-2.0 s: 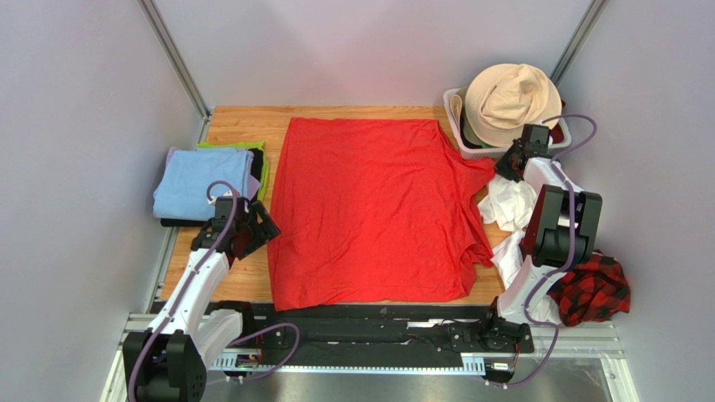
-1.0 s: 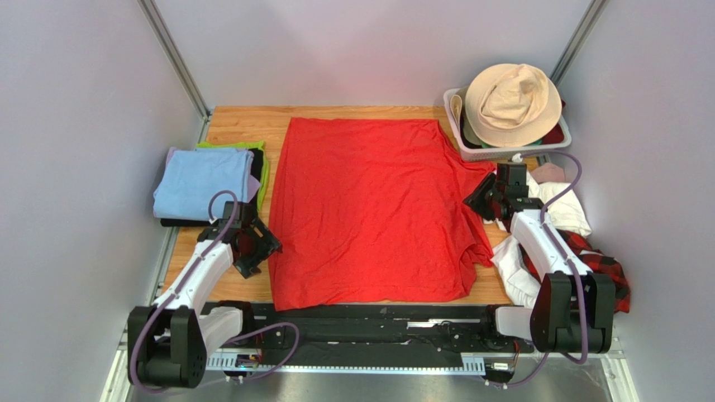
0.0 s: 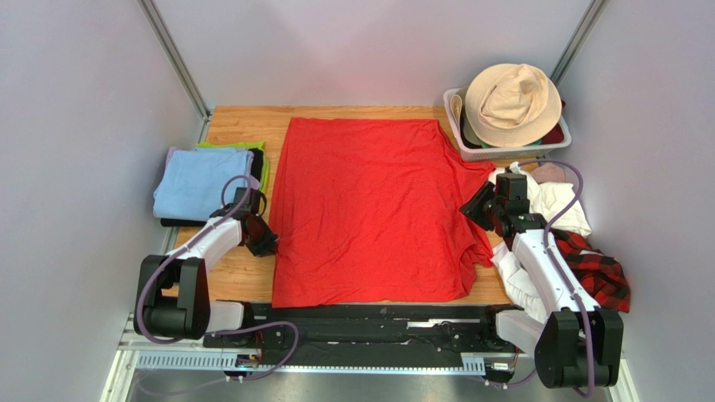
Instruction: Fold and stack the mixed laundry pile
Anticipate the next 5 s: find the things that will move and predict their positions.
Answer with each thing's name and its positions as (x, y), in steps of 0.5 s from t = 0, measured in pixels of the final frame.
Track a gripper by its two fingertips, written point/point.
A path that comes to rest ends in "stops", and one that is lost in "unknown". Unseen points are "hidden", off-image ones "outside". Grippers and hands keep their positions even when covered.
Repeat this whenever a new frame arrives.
robot's left gripper: (275, 252)/(276, 251) (260, 248)/(260, 248) (245, 249)/(252, 241) (245, 252)/(254, 241) (258, 244)/(268, 234) (259, 244)/(273, 232) (264, 275)/(276, 261) (249, 283)/(261, 269) (249, 284)/(258, 273) (251, 283)/(261, 272) (258, 274)/(258, 274)
robot's right gripper: (461, 209)/(468, 215) (465, 229)/(473, 235) (467, 241)/(475, 247) (478, 232)/(486, 240) (442, 250)/(455, 255) (438, 292)/(450, 296) (435, 292)/(437, 293) (431, 285)/(433, 286) stops

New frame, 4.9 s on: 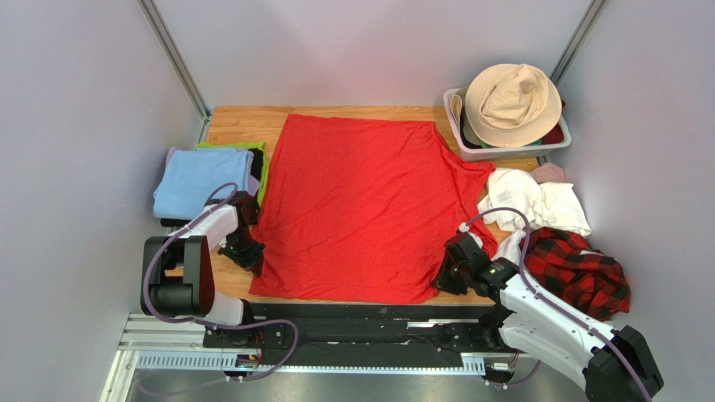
red t-shirt: (363, 212) (363, 207) (365, 197) (367, 187) (368, 183) stops
robot's left gripper: (258, 274)/(258, 274) (256, 267)/(256, 267) (255, 243)/(255, 243) (262, 213)/(262, 213) (265, 204)/(265, 204) (264, 194)/(264, 194) (268, 190)/(268, 190) (261, 182)/(270, 170) (287, 202)/(287, 202) (285, 221)/(285, 221) (283, 223)/(283, 223)
robot's right gripper: (432, 286)/(434, 286) (433, 274)/(434, 274) (438, 256)/(439, 257) (440, 235)/(441, 235) (437, 208)/(438, 209) (438, 197)/(439, 197) (440, 194)/(441, 194) (434, 185)/(447, 191) (385, 210)/(385, 210) (319, 216)/(319, 216) (315, 214)/(315, 214)

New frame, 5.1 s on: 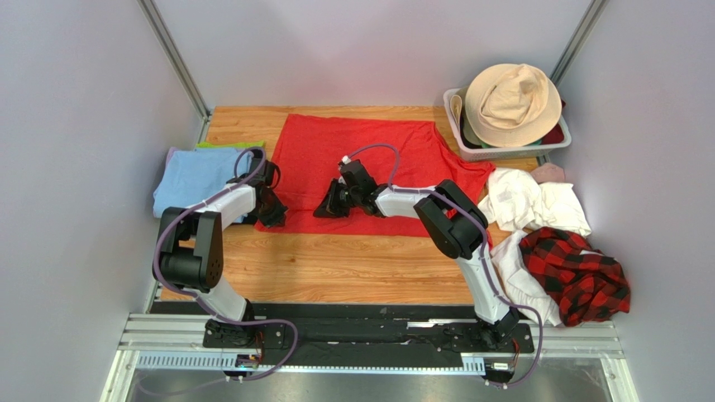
robot's left gripper: (282, 223)/(282, 223) (281, 224)/(281, 224) (275, 214)/(275, 214) (314, 212)/(314, 212) (332, 217)/(332, 217) (334, 218)/(334, 218) (328, 217)/(328, 217) (326, 218)/(326, 218) (318, 217)/(318, 217) (289, 217)/(292, 216) (268, 232)/(271, 230)
robot's right gripper: (316, 213)/(316, 213) (318, 181)/(318, 181) (347, 197)/(353, 199) (381, 216)/(381, 216) (357, 213)/(357, 213) (353, 214)/(353, 214) (355, 207)/(355, 207) (363, 189)/(363, 189) (390, 177)/(397, 185) (433, 232)/(438, 243) (429, 233)/(433, 243)

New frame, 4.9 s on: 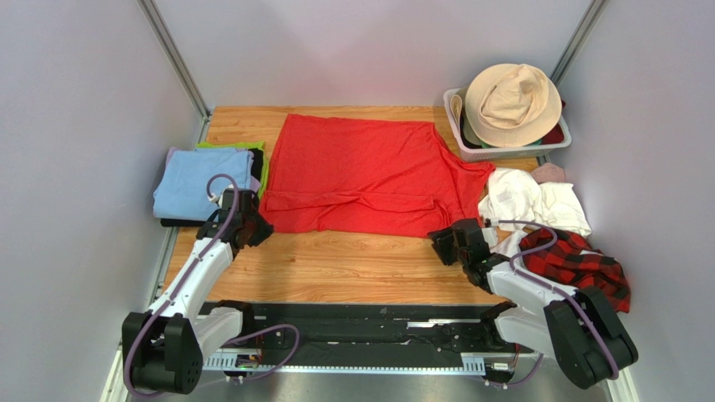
red t-shirt: (371, 179) (371, 179) (372, 185) (372, 186) (372, 187) (372, 186) (374, 175) (373, 210) stops
robot's left gripper: (269, 232)/(272, 230) (262, 235)/(264, 233) (264, 255)/(270, 248) (267, 248)/(274, 238) (269, 236)/(273, 229) (269, 232)/(269, 232) (263, 195)/(263, 195) (265, 256)/(265, 256) (261, 265)/(263, 261) (247, 251)/(256, 240) (276, 238)/(278, 237)
robot's right gripper: (429, 234)/(434, 245) (432, 227)/(433, 231) (446, 242)/(446, 242) (447, 246)/(447, 246) (446, 246)/(446, 246) (447, 248)/(447, 248) (457, 195)/(457, 195) (458, 259)/(458, 259) (456, 258)/(463, 269) (461, 244)/(482, 266) (462, 251)/(477, 265)

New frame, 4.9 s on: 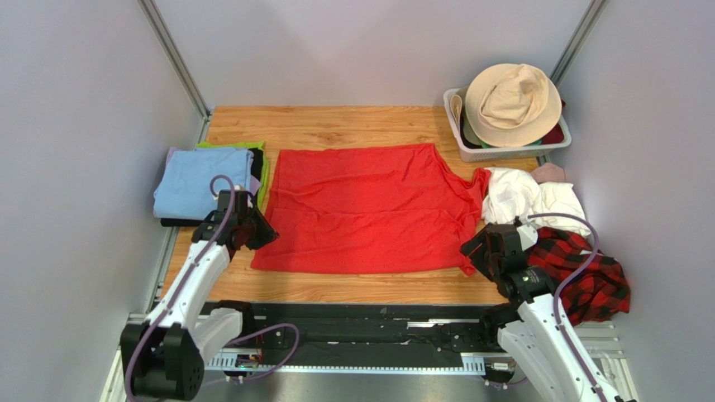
robot's right gripper: (463, 247)/(479, 261) (453, 253)/(469, 277) (453, 250)/(469, 276) (443, 242)/(456, 268) (488, 239)/(498, 257) (504, 240)/(507, 244) (483, 228)/(503, 251) (472, 238)/(486, 263) (495, 239)/(498, 251) (506, 232)/(513, 249) (513, 213)/(526, 231)

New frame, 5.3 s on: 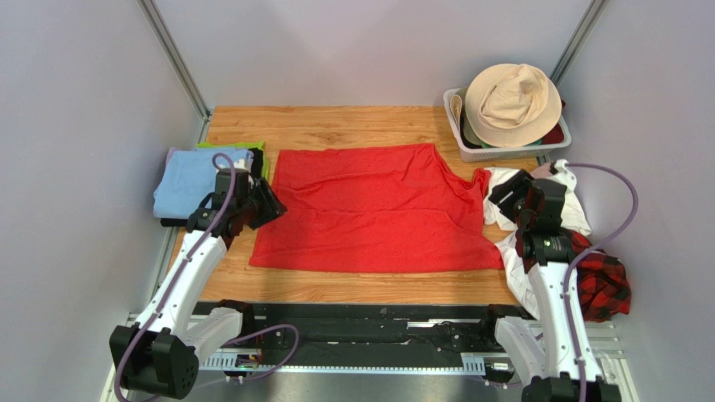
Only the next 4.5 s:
robot's left gripper: (274, 216)/(286, 209) (282, 155)/(298, 148) (281, 143)/(296, 137) (282, 138)/(295, 132) (276, 144)/(297, 135) (275, 155)/(290, 147) (280, 150)/(285, 147) (284, 147)/(284, 147) (283, 148)/(283, 148) (280, 134)/(280, 134)
robot's right gripper: (494, 189)/(510, 201) (433, 141)/(450, 144) (422, 129)/(438, 130) (425, 140)/(440, 141) (430, 145)/(440, 146) (433, 145)/(435, 146) (433, 145)/(434, 145) (431, 145)/(432, 145) (433, 143)/(434, 143) (437, 140)/(437, 140)

